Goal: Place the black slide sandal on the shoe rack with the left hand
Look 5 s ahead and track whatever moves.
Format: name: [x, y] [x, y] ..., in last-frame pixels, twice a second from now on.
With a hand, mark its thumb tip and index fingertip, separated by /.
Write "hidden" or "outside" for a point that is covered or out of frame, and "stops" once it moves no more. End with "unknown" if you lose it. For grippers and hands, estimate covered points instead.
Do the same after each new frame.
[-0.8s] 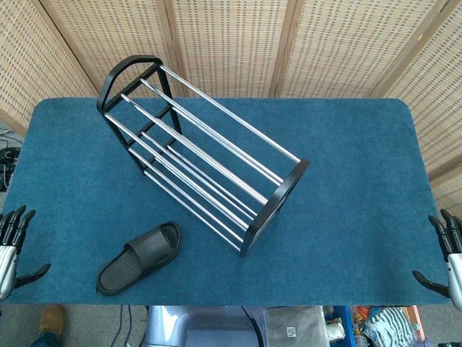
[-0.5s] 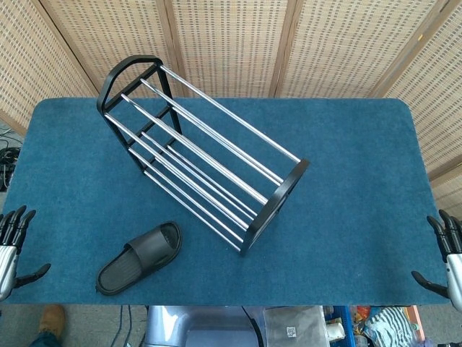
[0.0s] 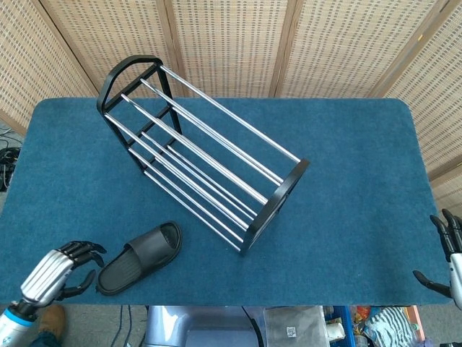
black slide sandal: [140, 258] [140, 258] [139, 256] [135, 251] [134, 250] [134, 250] [134, 250] [134, 249] [128, 246] [103, 239] [83, 218]
left hand: [94, 270]/[103, 265] [129, 305]/[136, 304] [131, 307]/[137, 306] [113, 291]/[122, 287] [85, 275]/[89, 241] [89, 273]/[92, 226] [110, 275]/[114, 229] [121, 272]/[124, 231] [118, 268]/[119, 231] [94, 265]/[91, 226] [75, 247]/[67, 205]

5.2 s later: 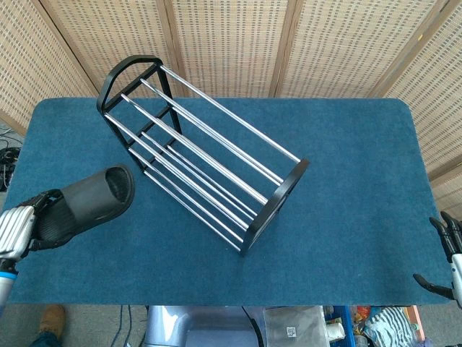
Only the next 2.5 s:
black slide sandal: [79, 206] [125, 179] [161, 164] [168, 155] [172, 157] [172, 157]
left hand: [71, 236]/[62, 192] [113, 207]/[112, 163] [140, 194]/[143, 149] [153, 182]/[152, 140] [159, 173]/[152, 138] [156, 176]/[146, 126]

